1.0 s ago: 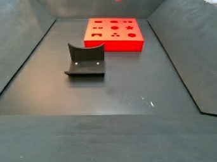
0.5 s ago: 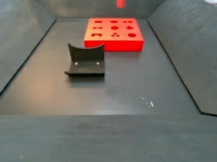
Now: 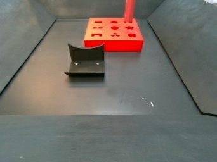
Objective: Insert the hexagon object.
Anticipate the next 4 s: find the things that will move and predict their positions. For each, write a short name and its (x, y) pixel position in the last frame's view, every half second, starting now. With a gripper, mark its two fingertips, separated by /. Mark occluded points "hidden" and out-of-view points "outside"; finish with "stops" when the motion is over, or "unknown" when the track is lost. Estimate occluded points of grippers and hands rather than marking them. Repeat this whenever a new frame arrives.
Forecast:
red hexagonal peg: (130, 10) (131, 12) (133, 14) (133, 17) (135, 17) (135, 18) (135, 18) (135, 20) (134, 22)
robot gripper: outside outside outside (130, 1)/(141, 1) (132, 2)/(143, 2) (132, 3)/(143, 3) (131, 7)/(142, 7) (130, 14)/(141, 14) (130, 17)/(140, 18)

